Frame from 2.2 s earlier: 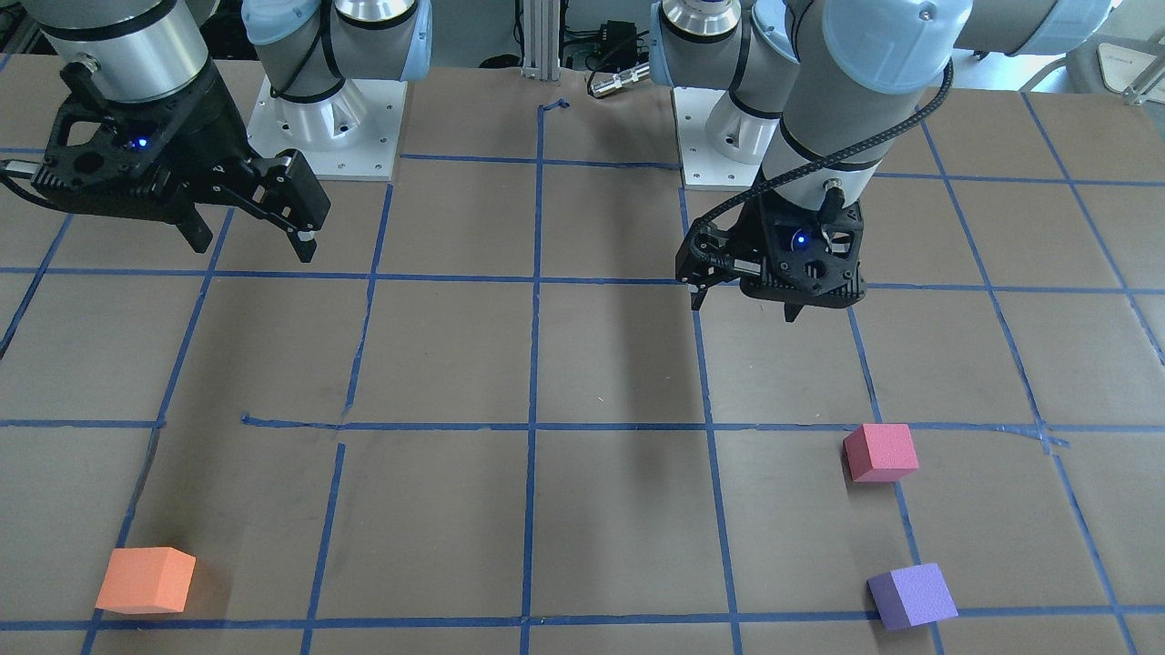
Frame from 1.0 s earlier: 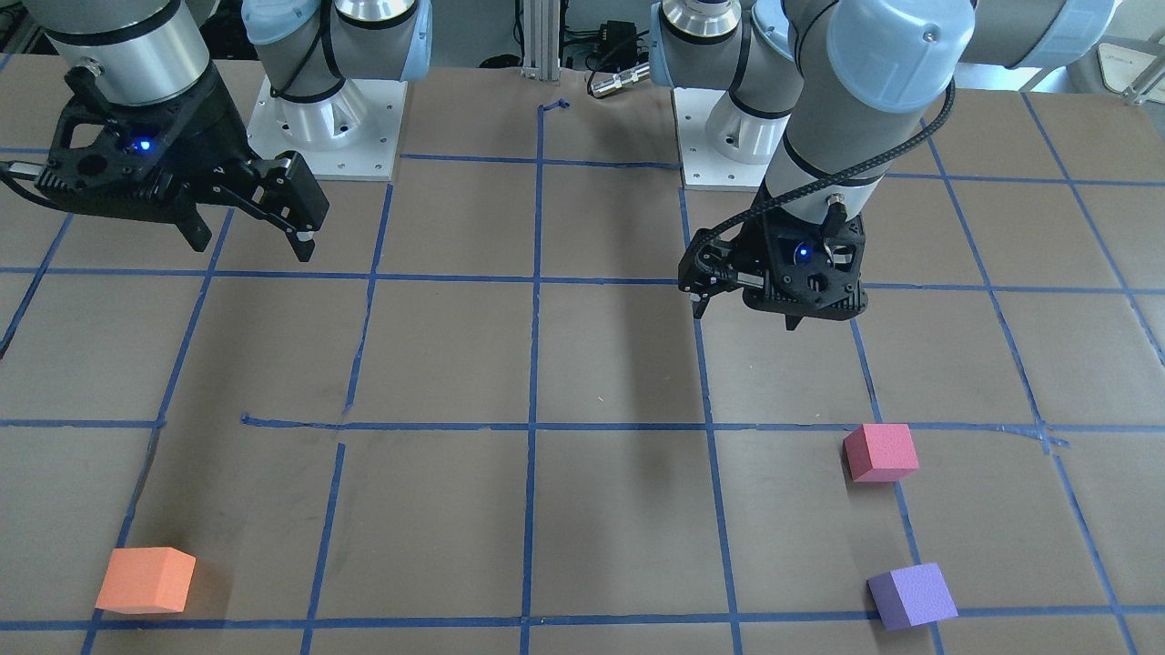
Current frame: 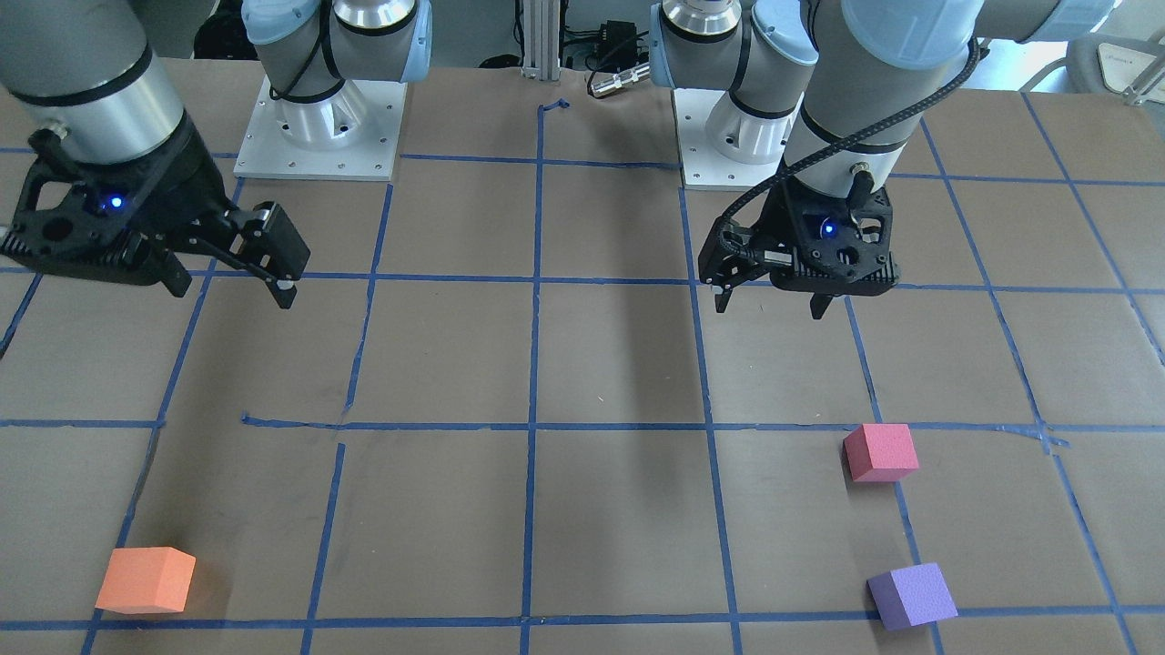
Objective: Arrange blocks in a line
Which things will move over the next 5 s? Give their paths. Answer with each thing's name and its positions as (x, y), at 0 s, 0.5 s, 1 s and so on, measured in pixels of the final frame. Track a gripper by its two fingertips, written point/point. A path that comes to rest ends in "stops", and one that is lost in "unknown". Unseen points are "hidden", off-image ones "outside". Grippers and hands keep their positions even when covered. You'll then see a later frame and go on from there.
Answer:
orange block: (147, 580) (147, 580) (147, 580) (147, 580) (147, 580) (147, 580) (144, 580) (141, 580) (186, 583) (240, 586) (325, 588)
robot's left gripper: (811, 315)/(723, 311) (838, 312)/(748, 313) (803, 302)/(716, 295) (801, 297)/(715, 290) (797, 306)/(713, 299) (797, 310)/(713, 303) (798, 310)/(714, 303) (798, 308)/(714, 302) (802, 304)/(718, 298) stops
robot's right gripper: (284, 302)/(186, 291) (150, 465)/(44, 457) (125, 518)/(27, 522) (168, 543)/(79, 551) (166, 569)/(80, 580) (171, 584)/(87, 594) (178, 586)/(97, 596) (174, 586)/(105, 595) (167, 587)/(115, 593) (198, 591)/(146, 596) (382, 590)/(330, 591)

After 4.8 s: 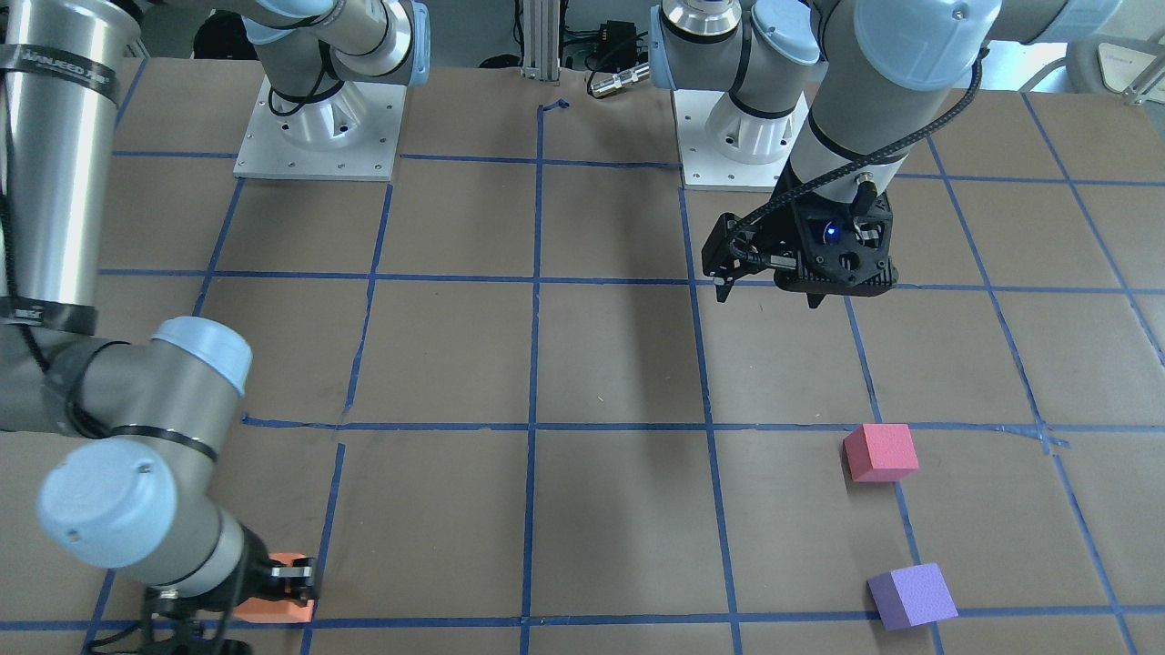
orange block: (275, 588) (414, 588) (543, 588) stops
robot's left gripper: (805, 303)/(722, 299) (811, 302)/(728, 298) (811, 303)/(728, 299) (810, 306)/(727, 302) (810, 308)/(727, 304) (824, 322)/(739, 322) (790, 372)/(703, 374) (714, 454)/(628, 454) (639, 529)/(553, 534) (598, 567)/(517, 577) (589, 569)/(512, 581)
robot's right gripper: (303, 595)/(252, 598) (500, 581)/(450, 579) (566, 587)/(517, 584) (572, 588)/(519, 584) (582, 586)/(506, 581) (536, 518)/(447, 516) (428, 325)/(337, 316) (355, 252)/(263, 238) (305, 230)/(208, 215) (309, 226)/(210, 216) (304, 238)/(206, 229)

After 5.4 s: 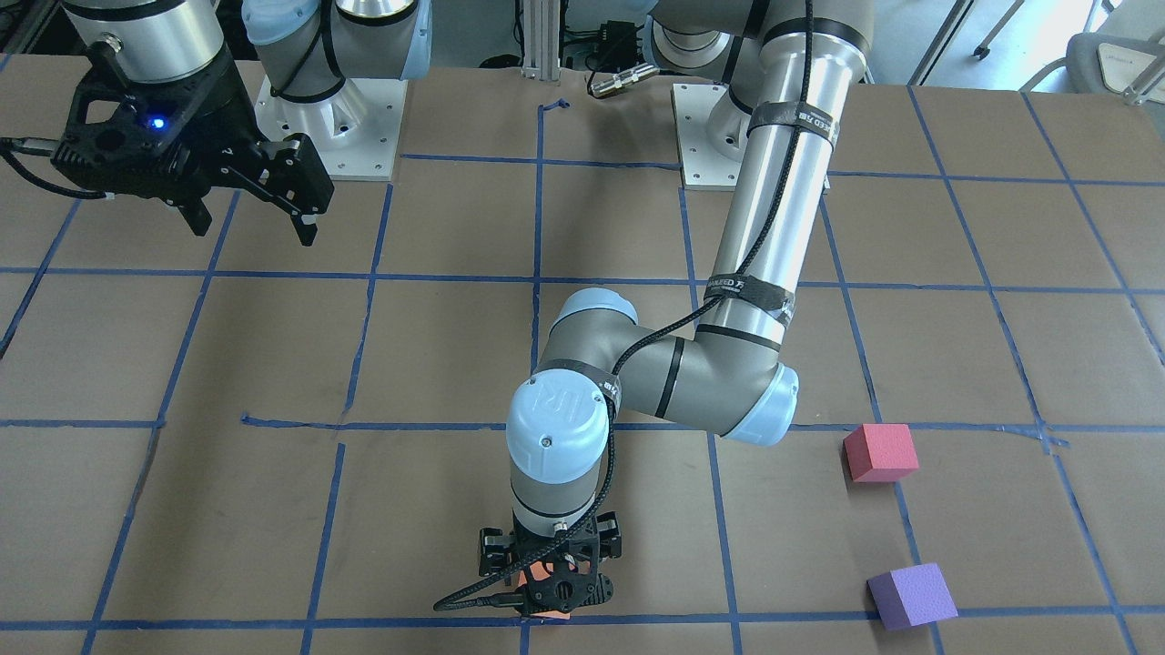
orange block: (546, 584) (546, 584) (546, 584) (568, 583) (610, 581) (653, 579) (729, 563) (817, 542) (903, 522) (914, 525) (924, 528)
robot's left gripper: (585, 571)/(510, 583) (576, 579)/(502, 589) (577, 586)/(503, 591) (575, 588)/(510, 593) (571, 589)/(525, 593) (650, 583)/(605, 591) (772, 559)/(728, 571) (856, 533)/(813, 542) (922, 523)/(878, 528) (955, 532)/(911, 535) (941, 533)/(899, 534)

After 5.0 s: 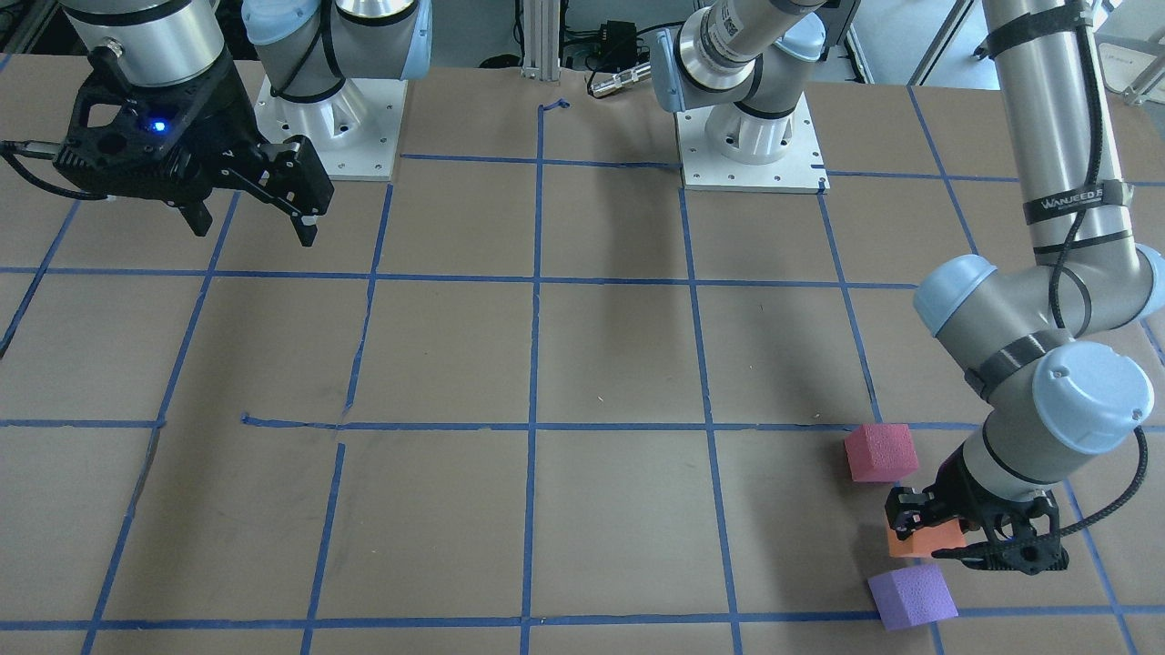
orange block: (925, 528) (917, 533) (910, 538) (905, 539) (902, 535) stops
robot's left gripper: (943, 533)/(901, 534) (925, 538)/(885, 538) (925, 544)/(884, 544) (923, 544)/(882, 545) (918, 539)/(879, 540) (917, 537)/(877, 539) (926, 525)/(866, 528) (955, 505)/(884, 510) (969, 445)/(891, 449) (895, 387)/(810, 397) (855, 283)/(763, 293)

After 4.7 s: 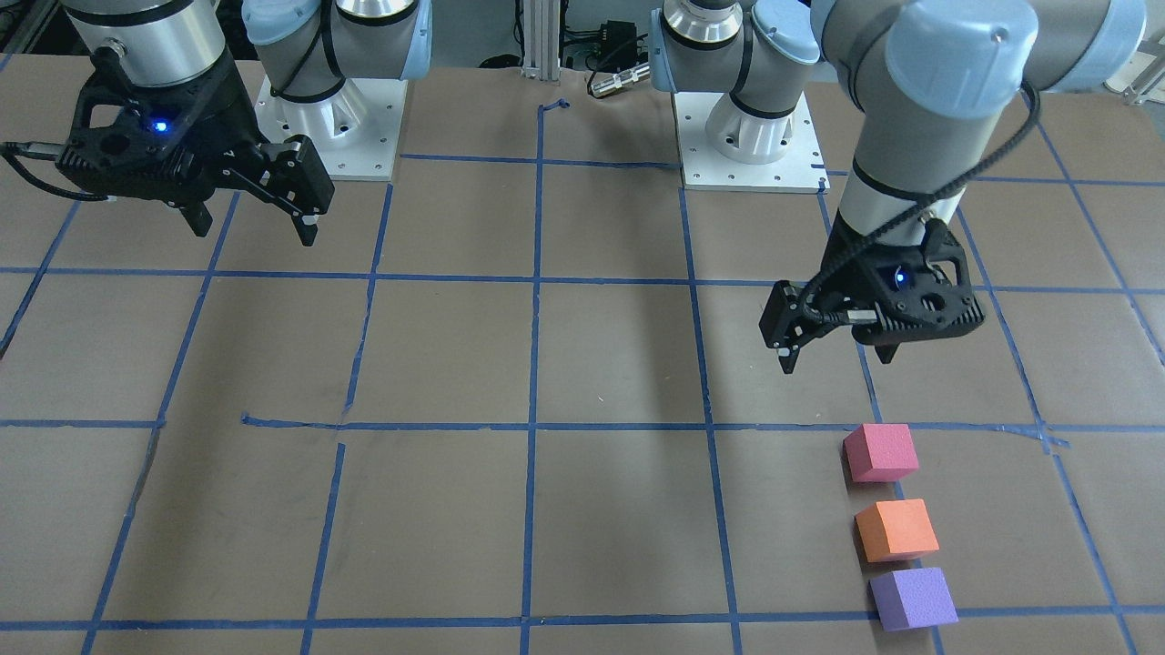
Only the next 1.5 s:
robot's left gripper: (875, 359)/(788, 369) (846, 245)/(753, 257) (834, 220)/(741, 232) (826, 224)/(734, 235)

